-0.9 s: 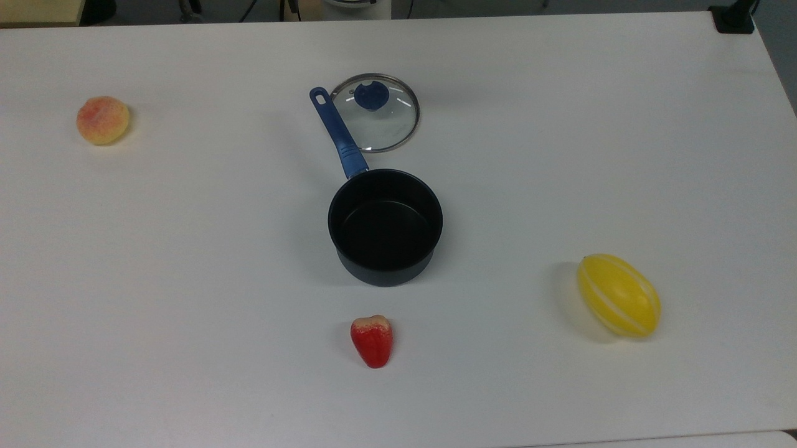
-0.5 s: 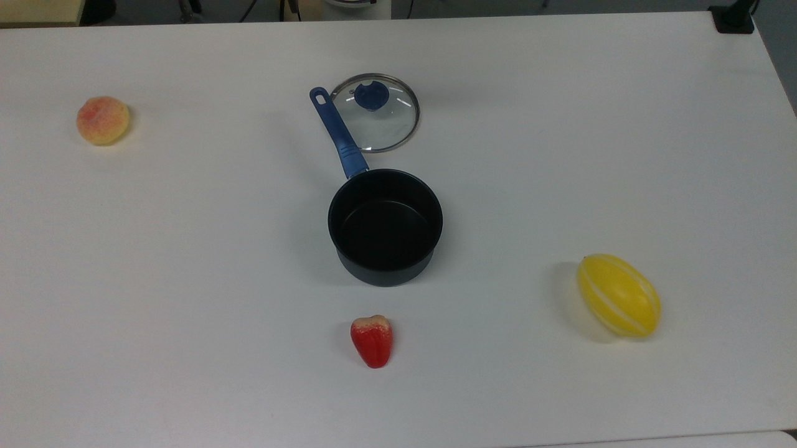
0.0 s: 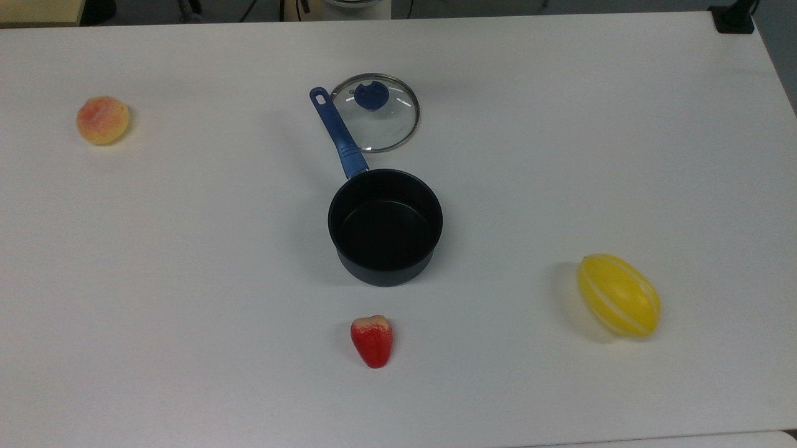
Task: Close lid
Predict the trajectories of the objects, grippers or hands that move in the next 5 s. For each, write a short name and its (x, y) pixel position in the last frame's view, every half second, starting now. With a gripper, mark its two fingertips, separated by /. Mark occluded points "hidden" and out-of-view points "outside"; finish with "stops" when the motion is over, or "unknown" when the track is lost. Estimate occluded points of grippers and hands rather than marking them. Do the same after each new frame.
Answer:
glass lid with blue knob: (375, 112) (375, 112) (375, 112) (375, 112) (375, 112) (377, 113) (378, 111) (389, 98) (406, 77) (403, 75) (376, 118)
black two-finger gripper: outside outside (345, 40)/(403, 27) (353, 84)/(408, 77) (349, 98)/(401, 93) (353, 100)/(394, 96) (356, 99)/(395, 95) (369, 85)/(408, 81) (385, 62)/(428, 57) (377, 57)/(427, 54) (345, 100)/(398, 99)

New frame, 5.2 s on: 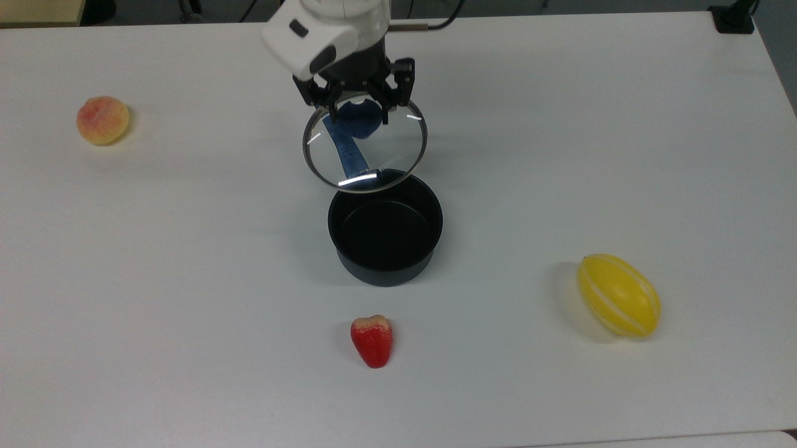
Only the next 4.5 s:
glass lid with blue knob: (365, 142) (378, 184) (390, 210) (390, 216) stops
black two-finger gripper: (335, 123)/(386, 123) (350, 167)/(399, 166) (366, 193)/(413, 191) (365, 200)/(411, 198) (362, 201)/(409, 200) (362, 203)/(410, 202) (355, 197)/(414, 195) outside outside outside

